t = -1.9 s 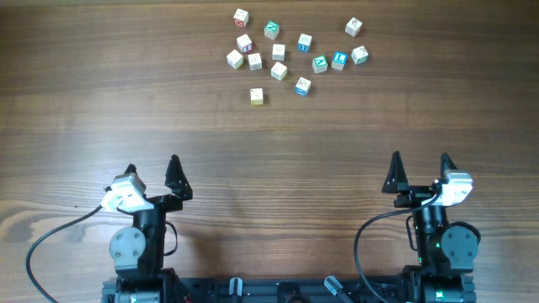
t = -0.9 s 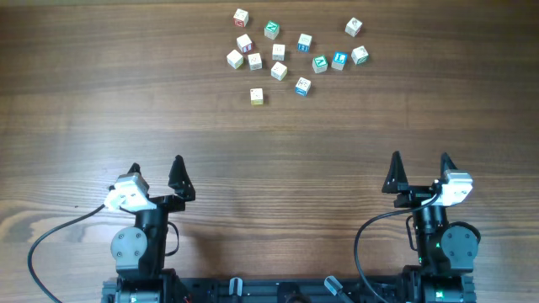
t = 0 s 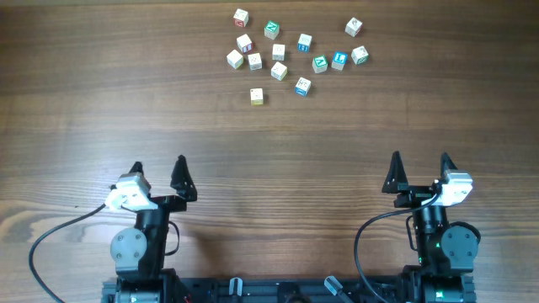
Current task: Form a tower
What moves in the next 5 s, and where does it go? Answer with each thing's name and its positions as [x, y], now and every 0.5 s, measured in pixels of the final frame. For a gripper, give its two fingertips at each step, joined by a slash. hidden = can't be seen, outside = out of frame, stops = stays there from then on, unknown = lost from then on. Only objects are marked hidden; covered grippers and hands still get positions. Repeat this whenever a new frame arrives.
yellow-sided letter block: [257, 97] [257, 97] [257, 97] [257, 97] [257, 97] [251, 105] [284, 137] hidden hidden hidden [294, 148]
robot's left gripper: [140, 162]/[180, 157] [128, 148]/[175, 145] [173, 33]/[220, 30] [239, 85]/[275, 82] [243, 96]/[269, 92] [249, 99]/[256, 98] [287, 130]/[297, 130] [291, 143]/[300, 142] [290, 145]/[299, 143] [289, 145]/[300, 143] [276, 146]/[313, 141]

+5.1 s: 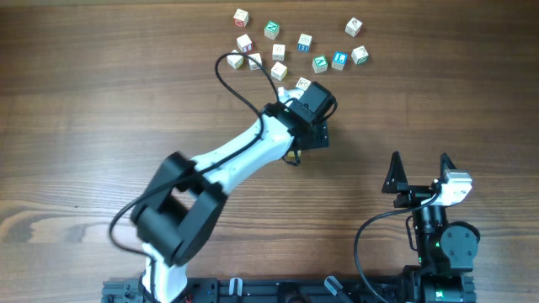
robot's left gripper: [279, 138]/[317, 134] [262, 59]/[300, 56] [265, 69]/[290, 69] [268, 80]/[277, 80] [274, 92]/[284, 93] [300, 135]/[311, 137] [298, 146]/[309, 148] [300, 151]/[313, 152] [291, 146]/[302, 145] [288, 148]/[301, 147] [281, 148]/[308, 146]

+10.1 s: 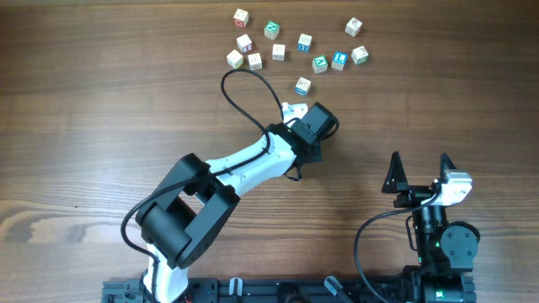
yellow-sided letter block: hidden hidden hidden [300, 148] [300, 148] hidden hidden hidden hidden hidden [280, 141]
cream letter block: hidden hidden hidden [300, 145] hidden hidden hidden hidden hidden hidden [279, 137]
robot's left gripper: [294, 148]/[306, 147] [288, 149]/[311, 147] [281, 132]/[316, 130] [282, 142]/[320, 139] [291, 147]/[307, 146] [289, 149]/[299, 149] [271, 139]/[289, 139] [271, 141]/[288, 140] [273, 141]/[285, 140] [266, 141]/[293, 140] [263, 123]/[303, 120]

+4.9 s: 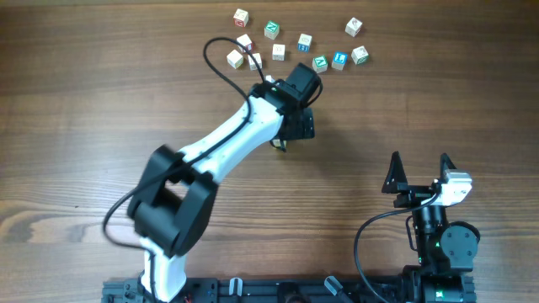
robot's left gripper: [262, 133]/[301, 130] [209, 80]/[257, 71] [130, 76]/[174, 52] [177, 21]/[220, 3] [247, 64]/[280, 58] [250, 62]/[266, 59] [246, 47]/[257, 45] [266, 69]/[282, 69] [286, 124]/[300, 123] [284, 120]/[295, 119] [271, 107]/[282, 105]

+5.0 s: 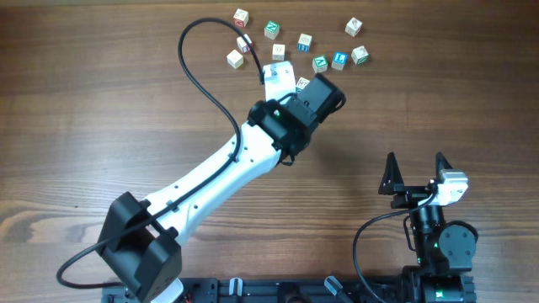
robot's left gripper: [271, 107]/[282, 105] [277, 134]/[290, 132] [276, 133]/[302, 132] [281, 157]/[318, 143] [284, 155]/[302, 146] [297, 159]/[305, 155] [308, 146]/[323, 145] [307, 147]/[333, 146] [319, 151]/[330, 148] [314, 152]/[320, 150] [303, 118]/[311, 118]

